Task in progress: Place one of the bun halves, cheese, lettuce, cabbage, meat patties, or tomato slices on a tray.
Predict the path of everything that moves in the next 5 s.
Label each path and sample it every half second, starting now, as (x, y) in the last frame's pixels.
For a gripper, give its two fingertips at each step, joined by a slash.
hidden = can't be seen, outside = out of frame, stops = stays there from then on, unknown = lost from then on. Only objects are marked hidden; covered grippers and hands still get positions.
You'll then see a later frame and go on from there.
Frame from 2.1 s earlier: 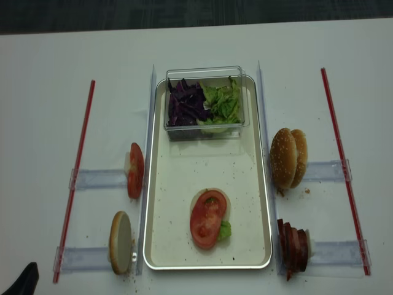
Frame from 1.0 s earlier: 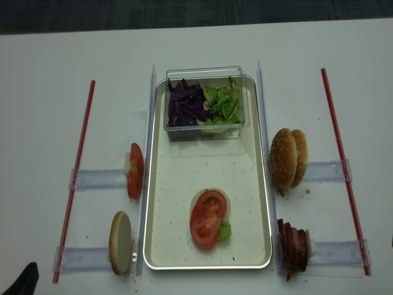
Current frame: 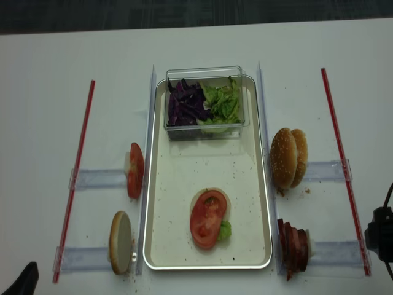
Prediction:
right gripper: (369, 247)/(392, 261) (362, 246)/(392, 250) (360, 235)/(392, 234) (359, 228)/(392, 227) (347, 231)/(390, 231) (327, 234)/(385, 237) (295, 240)/(362, 240) (259, 240)/(327, 233) (254, 239)/(321, 235) (254, 244)/(316, 237) (262, 245)/(311, 237)

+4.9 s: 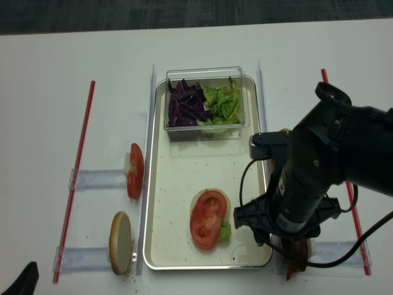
round pink meat slice: (282, 241) (285, 241) (287, 242) (289, 240) (290, 235) (291, 224) (294, 217) (291, 200) (293, 196) (284, 196) (268, 198)
right gripper: (260, 245)/(313, 237) (272, 243)/(302, 239) (284, 242)/(291, 240) (285, 240)/(292, 239) (286, 235)/(294, 234) (287, 225)/(294, 223) (290, 219)/(297, 218) (287, 200)/(294, 199) (289, 198)/(296, 196) (281, 196)/(288, 195) (266, 194)/(273, 195)

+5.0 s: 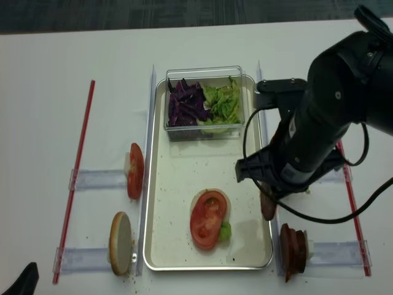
round pink meat slice: (268, 198) (225, 197) (202, 201) (201, 211) (202, 215) (203, 218) (207, 220) stops
right gripper: (266, 194)/(273, 195) (225, 194)/(231, 197) (203, 199)/(208, 202) (201, 208)/(208, 212) (202, 213)/(208, 217) (200, 215)/(212, 218) (194, 216)/(224, 217) (196, 220)/(233, 218) (196, 219)/(233, 217) (195, 208)/(233, 205) (194, 197)/(233, 193)

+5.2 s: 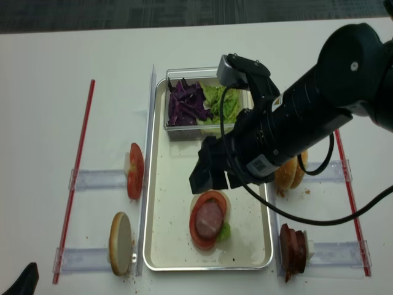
right gripper: (193, 192)/(233, 187) (215, 179)/(242, 181) (232, 173)/(250, 177) (242, 163)/(261, 166) (265, 147)/(290, 150) (308, 135)/(343, 135) (346, 131)/(388, 131) (358, 175)/(390, 181) (370, 219)/(392, 232) outside outside

